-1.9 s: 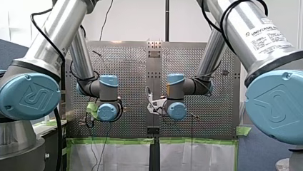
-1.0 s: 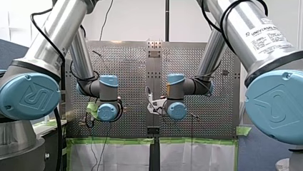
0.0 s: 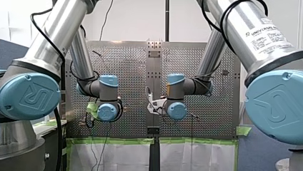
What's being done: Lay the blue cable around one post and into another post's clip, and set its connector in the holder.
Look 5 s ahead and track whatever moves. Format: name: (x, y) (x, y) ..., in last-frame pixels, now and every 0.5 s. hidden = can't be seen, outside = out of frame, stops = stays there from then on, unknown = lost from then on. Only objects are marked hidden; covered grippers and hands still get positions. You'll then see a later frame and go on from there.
robot's right gripper: (164, 101) (164, 101) (164, 101) (164, 101) (164, 101) (164, 101) (164, 101) (164, 101) (164, 102) (164, 102) (165, 108)

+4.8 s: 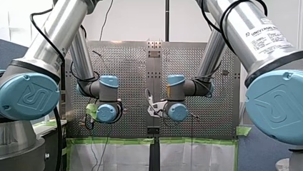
blue cable: (115, 119) (115, 119) (114, 118) (114, 115) (113, 108) (111, 98) (109, 89) (104, 84) (99, 79) (95, 77) (94, 79)
robot's left gripper: (119, 106) (119, 107) (120, 104) (120, 97) (116, 90) (113, 76) (111, 57) (104, 37) (98, 27) (96, 40) (90, 40)
robot's right gripper: (165, 105) (166, 109) (164, 104) (162, 98) (160, 85) (159, 63) (158, 48) (156, 44) (150, 45) (145, 41) (142, 45)

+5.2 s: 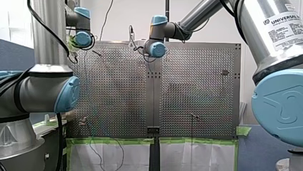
blue cable: (93, 79) (90, 81) (90, 83) (96, 85) (99, 85) (104, 84) (111, 86) (116, 89) (121, 91) (125, 92) (127, 91)
robot's left gripper: (88, 40) (82, 41) (72, 50) (83, 54) (84, 59) (86, 59) (87, 59) stops
robot's right gripper: (141, 44) (140, 44) (146, 48) (155, 61) (172, 69) (185, 77) (195, 97) (204, 117) (217, 137) (227, 149) (232, 135)

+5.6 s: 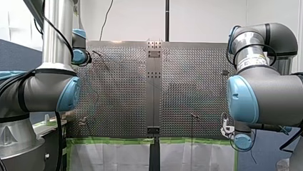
blue cable: (130, 90) (128, 94) (126, 97) stops
robot's right gripper: (241, 128) (223, 128) (216, 128) (216, 127) stops

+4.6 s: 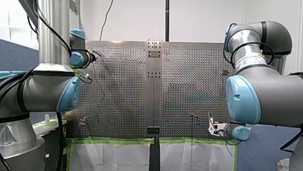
robot's left gripper: (93, 57) (92, 54) (92, 54) (91, 56) (87, 59) (83, 60) (83, 59) (83, 53) (86, 47) (84, 54) (88, 61)

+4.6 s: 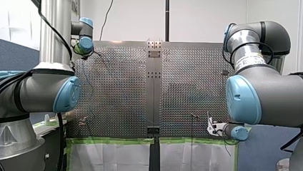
robot's left gripper: (84, 56) (88, 62) (84, 61) (87, 60) (85, 61) (84, 62) (83, 60) (85, 59) (85, 58) (86, 56) (87, 53)

